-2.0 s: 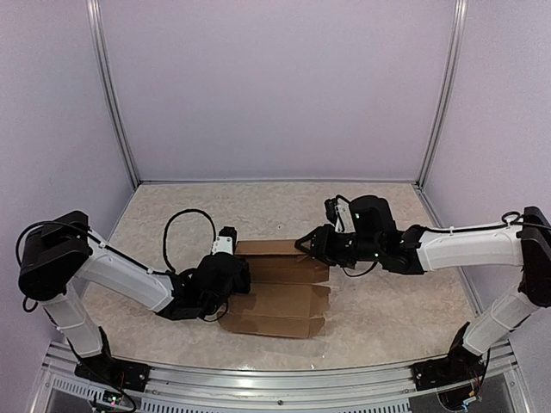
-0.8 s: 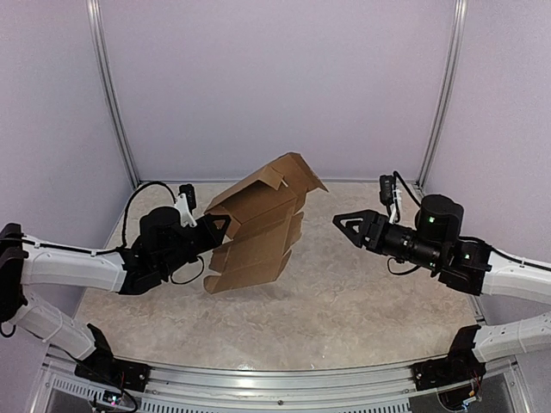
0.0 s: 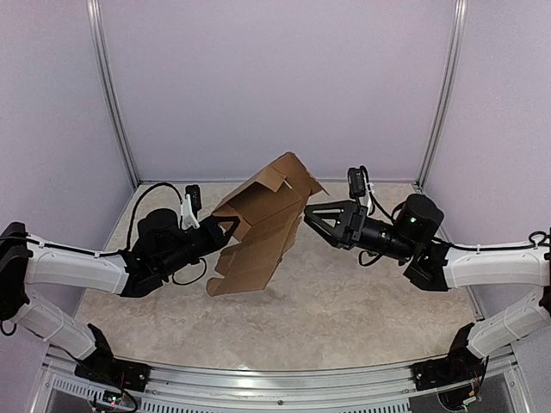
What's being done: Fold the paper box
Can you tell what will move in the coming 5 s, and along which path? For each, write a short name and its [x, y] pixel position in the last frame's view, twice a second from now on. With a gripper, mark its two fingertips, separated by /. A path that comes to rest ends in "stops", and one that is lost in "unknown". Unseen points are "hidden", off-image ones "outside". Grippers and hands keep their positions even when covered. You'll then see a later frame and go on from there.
brown cardboard box: [262, 222] [262, 224] [264, 229] [266, 235] [264, 240] [257, 255] [253, 265] [250, 269] [249, 271] [248, 267] [248, 262]
robot's left gripper: [236, 219]/[237, 219] [238, 221]/[239, 221] [235, 221]/[236, 221] [234, 220]/[235, 220] [226, 216]/[227, 216] [221, 222]/[222, 222] [227, 228]/[228, 229] [228, 232]/[229, 233] [227, 235]/[228, 235] [223, 234]/[224, 234] [220, 232]/[221, 232]
robot's right gripper: [306, 209]/[306, 217] [297, 207]/[297, 214] [292, 215]/[292, 218] [294, 218]/[295, 223] [327, 227]/[333, 226] [345, 238]/[353, 226] [326, 249]/[334, 235] [308, 256]/[315, 241] [293, 265]/[303, 248] [281, 257]/[297, 241] [279, 243]/[295, 233]

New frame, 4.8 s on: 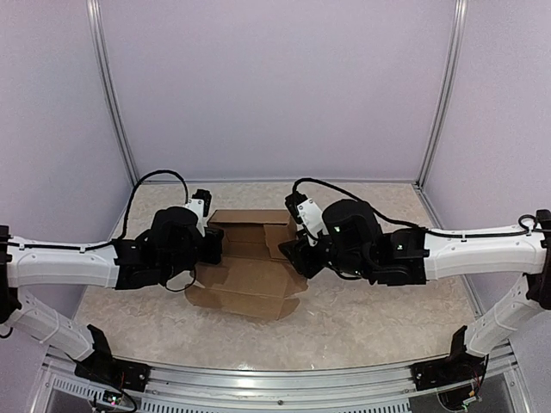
brown cardboard box: [248, 263] [248, 260] [247, 256] [245, 256] [246, 257] [251, 261] [259, 269] [261, 267] [260, 266] [256, 265] [251, 265]
robot's left gripper: [221, 233]/[222, 233] [218, 237]/[220, 237] [217, 236]/[218, 236] [214, 237]/[223, 237] [210, 240]/[231, 241] [199, 238]/[228, 242] [193, 242]/[219, 246] [209, 256]/[225, 259] [217, 247]/[227, 248] [218, 246]/[219, 246] [215, 244]/[216, 244]
robot's right gripper: [279, 248]/[296, 236] [281, 239]/[292, 234] [286, 227]/[287, 226] [282, 222]/[283, 222] [280, 225]/[281, 225] [281, 233]/[282, 232] [285, 237]/[286, 236] [289, 237]/[290, 237] [289, 239]/[290, 238] [288, 239]/[289, 239] [277, 241]/[287, 239]

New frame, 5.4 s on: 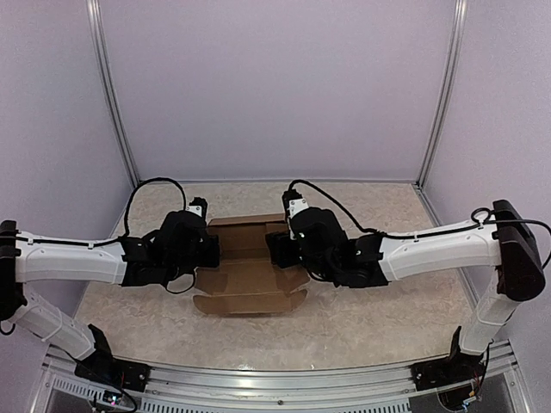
brown cardboard box: [249, 265] [254, 276] [266, 294] [279, 312] [284, 318] [284, 319] [282, 324] [283, 324] [284, 324] [284, 322] [287, 318]
robot's left gripper: [214, 241]/[215, 241] [221, 241]/[222, 241] [256, 259]/[257, 259] [274, 269]/[275, 270] [281, 275]/[283, 277] [281, 275]/[284, 279] [279, 277]/[283, 282] [282, 279]/[282, 280] stops
robot's right gripper: [266, 238]/[291, 233] [275, 242]/[304, 224] [299, 238]/[326, 216] [300, 244]/[312, 236] [286, 251]/[286, 251] [277, 259]/[277, 259] [270, 267]/[270, 267] stops

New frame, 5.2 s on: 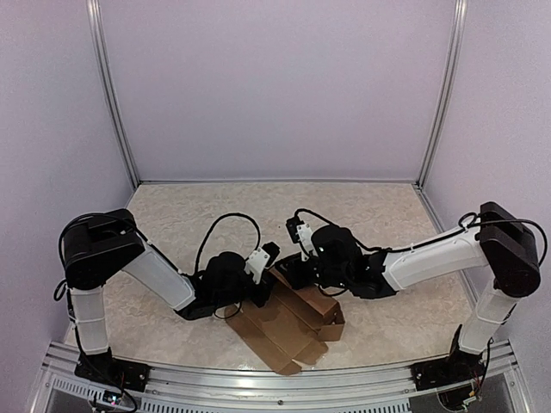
brown cardboard box: [288, 317] [283, 304] [279, 297] [279, 298] [279, 297] [279, 295] [279, 291] [279, 287] [277, 284] [273, 282] [269, 281]
robot's left gripper: [278, 275]/[279, 276] [270, 269]/[270, 270] [259, 263]/[260, 263] [258, 265]/[259, 265] [258, 264]/[259, 265] [255, 264]/[255, 264] [251, 265]/[252, 265] [247, 264]/[248, 264] [244, 263]/[245, 264] [240, 262]/[251, 263] [229, 262]/[251, 264]
robot's right gripper: [276, 266]/[282, 263] [304, 258]/[324, 249] [332, 274]/[355, 262] [329, 295]/[346, 283] [317, 294]/[331, 284] [310, 287]/[325, 281] [308, 274]/[317, 272] [305, 266]/[312, 265] [307, 262]/[308, 262] [305, 260]/[306, 260] [296, 253]/[297, 253]

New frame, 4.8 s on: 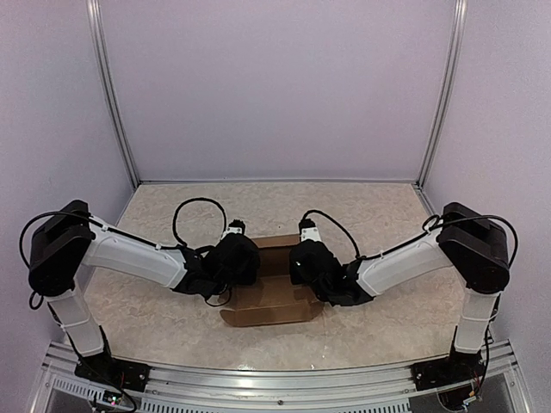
brown cardboard box: [270, 281] [267, 280] [266, 289] [267, 306] stops
robot's left gripper: [234, 261]/[255, 263] [221, 261]/[246, 264] [207, 246]/[232, 251] [233, 235]/[238, 236] [268, 248]/[268, 248] [276, 254]/[276, 254] stops
robot's right gripper: [300, 255]/[301, 255] [294, 250]/[295, 250] [283, 253]/[284, 253] [274, 268]/[275, 267] [272, 270]/[273, 269] [271, 269]/[272, 269] [268, 274]/[275, 268] [272, 268]/[272, 267] [270, 266]/[275, 262] stops

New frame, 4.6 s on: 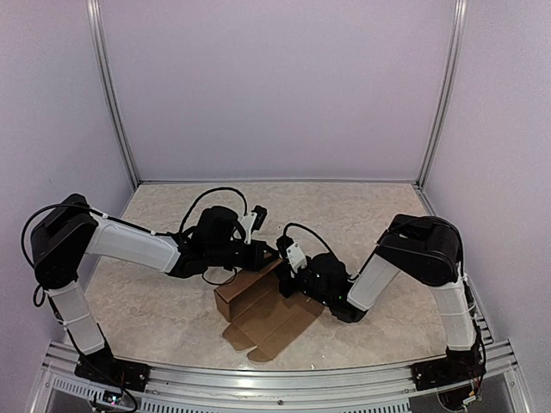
brown cardboard box: [265, 307] [264, 307] [260, 305] [259, 304] [259, 304] [259, 304] [258, 304] [255, 304] [251, 303] [249, 298] [251, 285]
robot's left gripper: [278, 256]/[278, 256] [276, 256]/[276, 256] [261, 251]/[262, 251] [240, 233]/[254, 234] [219, 237]/[242, 240] [208, 234]/[232, 237] [205, 236]/[229, 239] [206, 237]/[230, 240] [205, 239]/[229, 242] [202, 238]/[226, 241] [183, 216]/[207, 219]
robot's right gripper: [271, 262]/[271, 261] [268, 266]/[275, 260] [274, 271]/[290, 256] [290, 277]/[312, 260] [311, 287]/[334, 282] [306, 292]/[324, 294] [299, 294]/[313, 299] [297, 298]/[306, 305] [297, 303]/[298, 304] [295, 293]/[295, 293] [296, 266]/[296, 266]

